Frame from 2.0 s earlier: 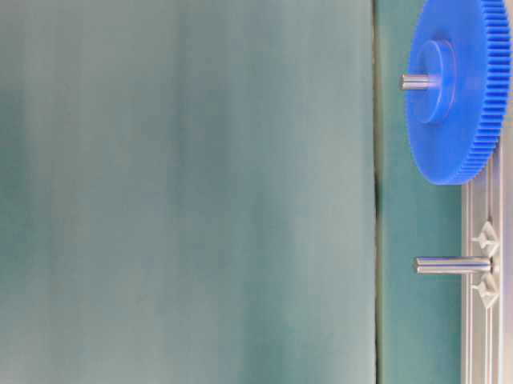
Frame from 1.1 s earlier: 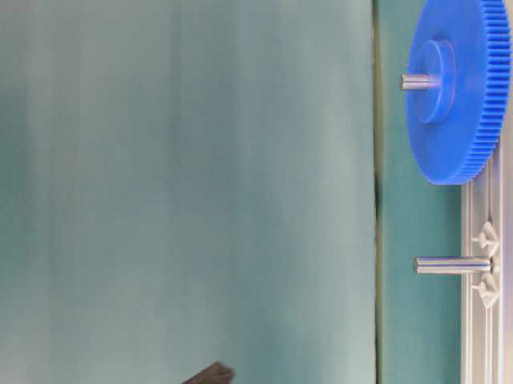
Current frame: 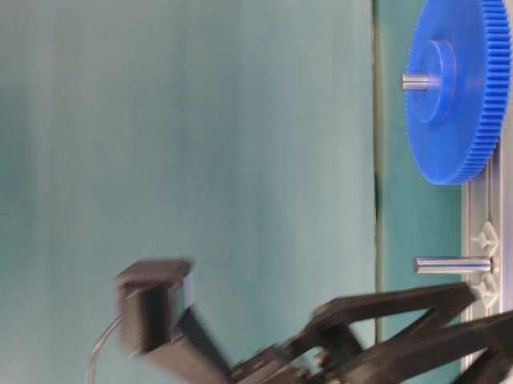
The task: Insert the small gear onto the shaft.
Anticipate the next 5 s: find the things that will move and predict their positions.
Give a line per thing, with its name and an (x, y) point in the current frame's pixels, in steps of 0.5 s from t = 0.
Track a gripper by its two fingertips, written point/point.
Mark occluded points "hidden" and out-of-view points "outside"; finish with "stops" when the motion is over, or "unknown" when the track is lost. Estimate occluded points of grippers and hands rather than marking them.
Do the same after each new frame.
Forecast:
small blue gear: hidden hidden hidden hidden hidden hidden hidden (406, 279) (401, 271) (413, 264) (415, 268)
black robot gripper: (472, 292)/(511, 322) (511, 276)/(511, 302) (511, 279)/(511, 304) (511, 288)/(511, 315) (511, 290)/(511, 312) (511, 292)/(511, 309) (451, 280)/(463, 298) (366, 275)/(394, 290) (370, 265)/(398, 279) (382, 258)/(409, 271) (385, 261)/(411, 275)

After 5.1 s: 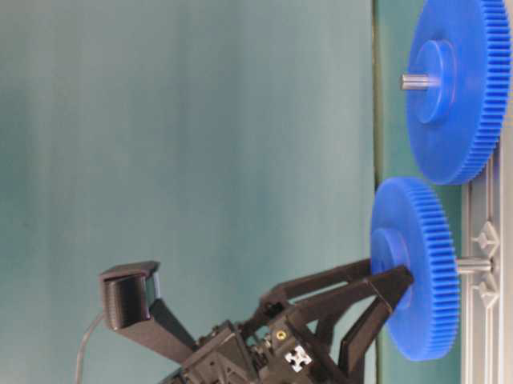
small blue gear: (415, 269) (415, 268) (450, 267) (457, 267) (460, 267) (471, 266) stops
black robot gripper: (385, 262)/(411, 276) (386, 262)/(410, 274) (375, 269)/(406, 278) (395, 313)/(428, 325) (437, 346)/(477, 366) (438, 321)/(480, 348) (372, 356)/(403, 379) (333, 374)/(361, 382) outside outside outside

